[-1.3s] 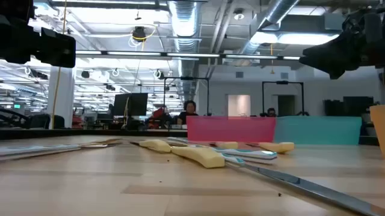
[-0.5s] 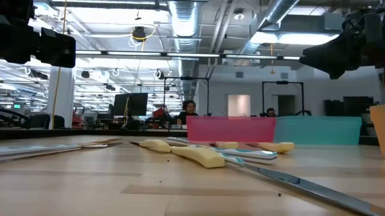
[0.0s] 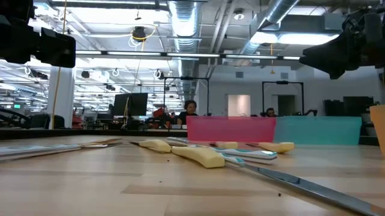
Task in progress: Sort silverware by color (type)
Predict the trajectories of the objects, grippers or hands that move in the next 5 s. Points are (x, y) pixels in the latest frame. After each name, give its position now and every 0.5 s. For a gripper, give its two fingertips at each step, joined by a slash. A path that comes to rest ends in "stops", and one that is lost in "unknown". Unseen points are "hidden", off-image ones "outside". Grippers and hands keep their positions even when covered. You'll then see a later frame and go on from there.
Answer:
robot's left gripper: (64, 45)/(39, 40) (64, 45)/(39, 40) (76, 48)/(57, 43) (77, 47)/(58, 39) (79, 50)/(61, 39) (79, 49)/(62, 39) (80, 50)/(63, 39) (80, 52)/(64, 42) (81, 52)/(65, 42) (86, 54)/(72, 45) (86, 54)/(72, 45)
robot's right gripper: (302, 54)/(299, 62) (302, 54)/(299, 62) (302, 50)/(299, 62) (304, 24)/(300, 43) (300, 41)/(300, 58) outside/(297, 18) (258, 39)/(265, 49) (245, 97)/(259, 102) (257, 136)/(274, 136) (261, 142)/(279, 141) (265, 156)/(279, 155)

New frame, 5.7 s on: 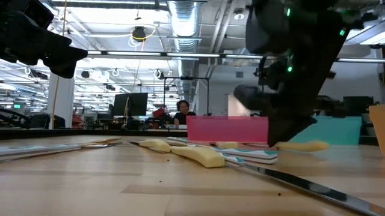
knife with pale yellow handle: (287, 145) (289, 103) (344, 65) hidden hidden hidden hidden hidden hidden hidden hidden
robot's right gripper: (270, 143)/(274, 143) (270, 103)/(274, 104) (340, 63)/(345, 65) outside outside outside outside outside/(307, 8) (220, 36)/(230, 47) (213, 104)/(226, 108) (212, 127)/(224, 127)

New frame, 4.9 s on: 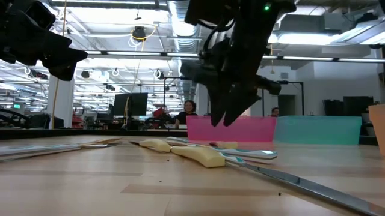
knife with pale yellow handle: (224, 145) (226, 145) (228, 146) (231, 143) (238, 131) (253, 94) (305, 36) hidden hidden hidden hidden
robot's right gripper: (214, 123)/(226, 123) (217, 131)/(230, 131) (216, 141)/(230, 141) (226, 151)/(235, 150) (232, 142)/(235, 141) (236, 100)/(238, 99) (311, 28)/(314, 29) outside outside outside outside

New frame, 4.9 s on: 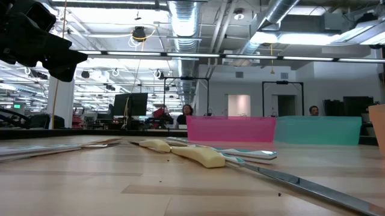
robot's right gripper: outside outside outside outside outside outside outside outside outside (205, 28)/(216, 35) (187, 52)/(198, 56)

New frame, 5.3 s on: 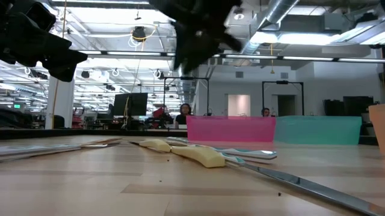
robot's left gripper: (85, 57)/(72, 47) (85, 58)/(72, 48) (85, 58)/(72, 48) (86, 62)/(72, 52) stops
robot's right gripper: (173, 70)/(184, 73) (166, 72)/(176, 75) (191, 58)/(198, 61) (219, 32)/(225, 39) (210, 62)/(217, 69) (181, 73)/(187, 80) (179, 72)/(185, 79) (179, 73)/(186, 81) (178, 70)/(186, 80) (178, 68)/(185, 79) (185, 81)/(194, 90)

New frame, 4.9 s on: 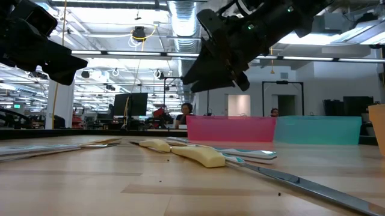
robot's right gripper: (185, 80)/(193, 89) (186, 82)/(195, 91) (193, 88)/(203, 95) (196, 102)/(206, 106) (190, 104)/(202, 108) (192, 113)/(204, 115) (192, 107)/(204, 108) (191, 105)/(203, 107) stops

